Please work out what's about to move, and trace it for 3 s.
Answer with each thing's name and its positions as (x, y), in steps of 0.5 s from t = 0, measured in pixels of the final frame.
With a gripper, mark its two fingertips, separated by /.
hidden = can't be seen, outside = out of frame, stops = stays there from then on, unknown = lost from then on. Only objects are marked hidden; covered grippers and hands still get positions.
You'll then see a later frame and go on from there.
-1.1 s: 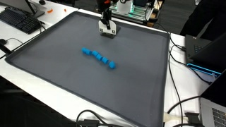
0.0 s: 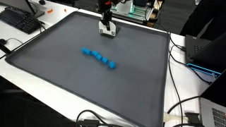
gripper: (109, 30)/(109, 30) (109, 31)/(109, 31) (109, 31)/(109, 31) (109, 29)/(107, 32) (106, 17)/(104, 25) (99, 5)/(103, 13) (93, 2)/(104, 8)

